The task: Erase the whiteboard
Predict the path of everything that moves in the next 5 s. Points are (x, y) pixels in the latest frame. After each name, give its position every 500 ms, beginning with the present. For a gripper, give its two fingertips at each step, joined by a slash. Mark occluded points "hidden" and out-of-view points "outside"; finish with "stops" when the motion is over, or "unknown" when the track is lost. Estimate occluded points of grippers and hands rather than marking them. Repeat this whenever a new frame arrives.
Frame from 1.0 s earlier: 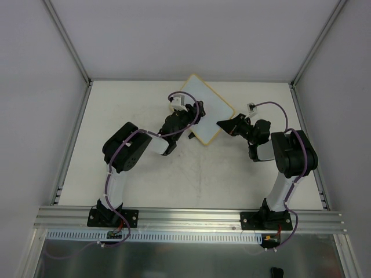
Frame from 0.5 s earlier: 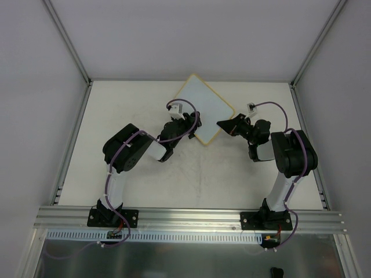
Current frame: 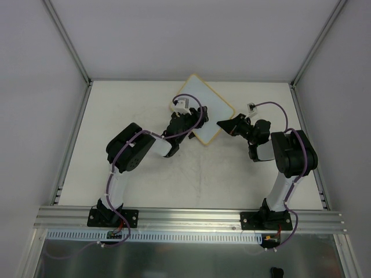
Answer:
small black eraser: (205, 114) (208, 116) (209, 120) (208, 127) (209, 133) (190, 127) (178, 131) (172, 140) (165, 149) stops
left gripper: (204, 111)/(207, 116) (207, 113)/(209, 118) (208, 118)/(210, 123) (207, 125)/(210, 130) (208, 130)/(210, 136) (189, 123)/(191, 131) (179, 126)/(179, 133) (173, 136)/(171, 141) (168, 145)/(163, 149) (156, 135)/(162, 152) (147, 138)/(159, 155)

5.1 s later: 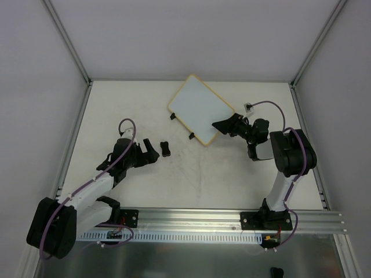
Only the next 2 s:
left gripper: (146, 139)/(159, 156) (143, 143)/(158, 157) (141, 144)/(158, 157) (139, 147)/(157, 158) (138, 148)/(158, 158)
right gripper: (212, 124)/(220, 131) (220, 131)/(229, 141) (225, 146)/(237, 160) (232, 150)/(240, 168) (231, 159)/(239, 174)

